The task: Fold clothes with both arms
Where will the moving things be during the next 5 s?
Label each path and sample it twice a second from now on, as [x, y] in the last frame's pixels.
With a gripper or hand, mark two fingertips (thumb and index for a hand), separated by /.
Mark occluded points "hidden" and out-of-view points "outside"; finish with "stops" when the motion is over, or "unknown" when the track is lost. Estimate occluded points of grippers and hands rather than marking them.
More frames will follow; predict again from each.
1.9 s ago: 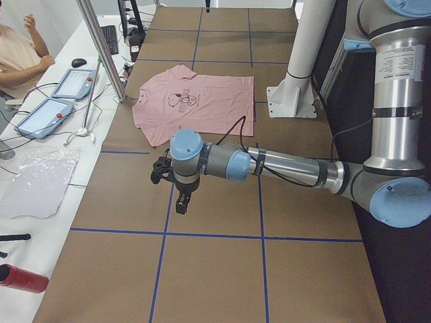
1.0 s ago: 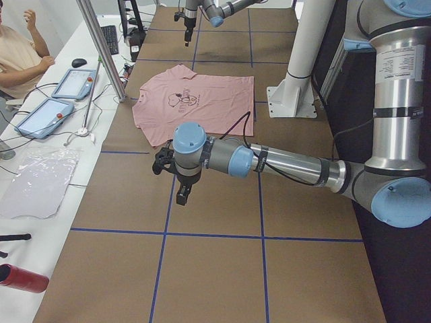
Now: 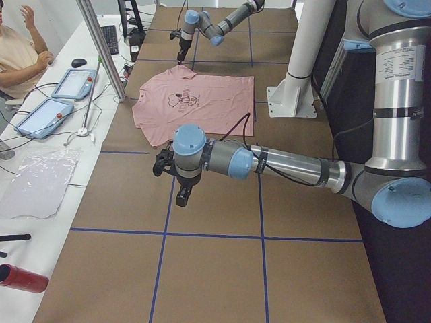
hand on the left: [48, 52]/[54, 57] [52, 55]/[59, 59] [55, 57]/[63, 60] stops
hand on the right: [26, 7]/[20, 8] [24, 7]/[19, 8] [25, 9]/[22, 10] [31, 14]/[34, 16] [38, 20]/[46, 22] [35, 19]/[40, 22] [31, 17]/[33, 22] [25, 18]/[22, 20] [26, 18]/[23, 20] stops
robot's left gripper: [184, 203]/[193, 181] [186, 204]/[194, 182] [186, 205]/[195, 183] [187, 206]/[196, 184] [187, 205]/[196, 183] [189, 200]/[197, 178] [186, 176]/[192, 155] [173, 146]/[176, 129] [160, 144]/[163, 130] [155, 149]/[157, 138] [155, 149]/[156, 142]
robot's right gripper: [180, 65]/[182, 61] [180, 67]/[182, 63] [179, 67]/[181, 64] [178, 66]/[178, 66] [174, 70]/[174, 70] [171, 82]/[172, 80] [168, 79]/[174, 73] [176, 46]/[182, 44] [184, 36]/[190, 34] stops

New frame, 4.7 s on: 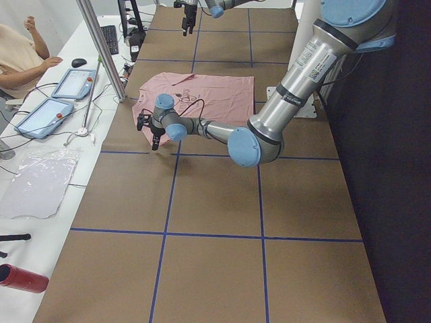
hand on the left: [55, 57]/[63, 60] [55, 57]/[63, 60] [41, 47]/[48, 49] [24, 35]/[31, 37] [14, 28]/[21, 30] [13, 27]/[20, 28] [12, 26]/[19, 26] stops
hand on the right: [30, 17]/[26, 21] [28, 19]/[23, 17] [26, 18]/[22, 14] [24, 17]/[22, 11] [22, 17]/[21, 10] [21, 19]/[20, 11] [19, 21]/[19, 12] stops
robot's left gripper: [155, 150]/[156, 139] [154, 150]/[156, 143] [154, 134]/[154, 134] [163, 117]/[163, 117] [159, 118]/[160, 116] [164, 110]/[165, 100] [183, 110]/[184, 99] [186, 114]/[187, 103] stops
robot's right gripper: [185, 37]/[190, 35] [185, 37]/[190, 35] [185, 37]/[190, 35] [185, 37]/[190, 35] [185, 39]/[190, 37] [190, 50]/[196, 48] [216, 71]/[222, 69] [243, 80]/[248, 76] [248, 81]/[252, 77] stops

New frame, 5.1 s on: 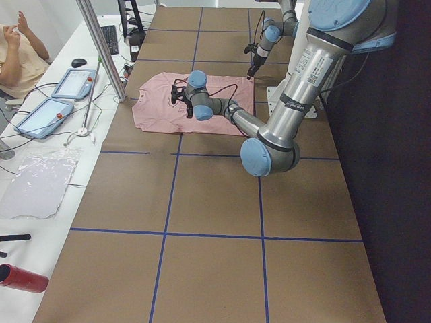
hand on the right: [18, 22]/[19, 11] [21, 22]/[23, 13] [22, 26]/[22, 20] [23, 30]/[20, 27] [19, 33]/[16, 31] [18, 34]/[14, 32] [18, 34]/[15, 31] [19, 33]/[15, 31] [19, 32]/[15, 29] stops
robot's left gripper: [188, 116]/[189, 105] [188, 117]/[189, 105] [188, 117]/[189, 105] [188, 116]/[189, 104] [189, 114]/[189, 102] [209, 118]/[208, 105] [238, 126]/[235, 115] [248, 136]/[244, 126] [252, 137]/[249, 128] [252, 136]/[250, 131] [251, 128]/[251, 128]

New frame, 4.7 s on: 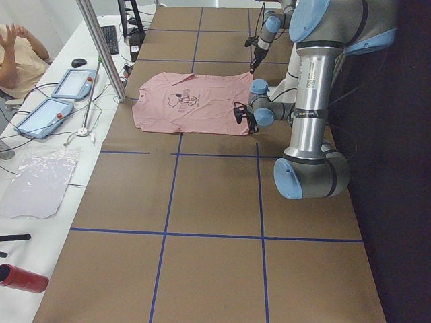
pink printed T-shirt: [193, 104] [200, 100] [206, 97] [203, 97] [197, 98] [187, 99] [184, 100] stops
hand on the left: [7, 26]/[13, 24] [16, 31]/[23, 33] [23, 36]/[30, 40] [9, 30]/[15, 32] [6, 28]/[12, 30] [17, 31]/[24, 35] [19, 32]/[27, 36] [16, 33]/[24, 36] [17, 34]/[25, 36] stops
robot's left gripper: [251, 133]/[251, 132] [253, 122]/[253, 122] [267, 105]/[267, 105] [262, 98]/[262, 98] [227, 99]/[227, 99] [191, 107]/[191, 107] [168, 114]/[168, 114] [159, 124]/[159, 123] [162, 119]/[161, 109] [166, 116]/[165, 107] [167, 117]/[166, 107]
robot's right gripper: [251, 73]/[251, 73] [253, 68]/[253, 68] [258, 56]/[258, 56] [251, 51]/[251, 51] [224, 52]/[224, 52] [196, 46]/[196, 46] [179, 54]/[179, 54] [171, 67]/[171, 66] [173, 70]/[179, 65] [201, 68]/[207, 64] [207, 72]/[212, 69]

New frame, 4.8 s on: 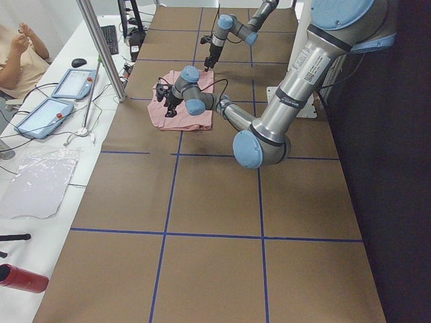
pink printed T-shirt: [182, 101] [182, 101] [182, 101] [194, 98] [210, 94] [224, 90] stops
robot's left gripper: [167, 117]/[166, 107] [167, 117]/[166, 107] [167, 116]/[166, 107] [167, 115]/[166, 105] [170, 107]/[168, 97] [180, 100]/[178, 90] [197, 103]/[194, 93] [218, 116]/[214, 107] [224, 122]/[219, 113] [226, 125]/[222, 117] [222, 123]/[221, 122]
robot's right gripper: [206, 72]/[212, 68] [208, 73]/[213, 70] [210, 74]/[213, 71] [214, 73]/[214, 73] [235, 69]/[235, 69] [269, 68]/[269, 68] [266, 67]/[270, 63] [242, 58]/[249, 56] [233, 60]/[240, 58] stops

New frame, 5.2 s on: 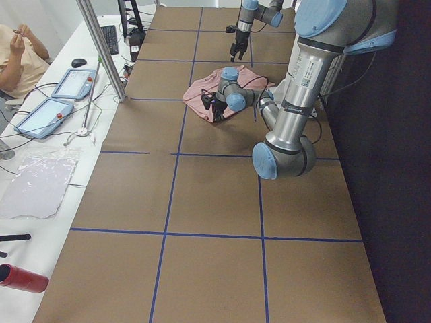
pink printed T-shirt: [226, 92] [215, 97] [204, 102] [193, 107] [193, 107] [193, 107] [193, 107] [194, 106] [196, 105] stops
robot's left gripper: [215, 122]/[215, 122] [181, 114]/[181, 113] [152, 115]/[152, 114] [156, 116]/[155, 108] [160, 117]/[158, 108] [162, 117]/[160, 109] [162, 117]/[161, 109] [162, 117]/[161, 108] [170, 115]/[168, 107] [211, 113]/[207, 104] [232, 123]/[227, 114]
robot's right gripper: [232, 62]/[240, 60] [232, 62]/[240, 60] [233, 64]/[240, 62] [229, 80]/[237, 77] [224, 93]/[232, 90] [225, 93]/[232, 89] [226, 93]/[232, 89] [228, 92]/[230, 92] [230, 90]/[230, 90] [231, 85]/[231, 85] [231, 85]/[232, 85]

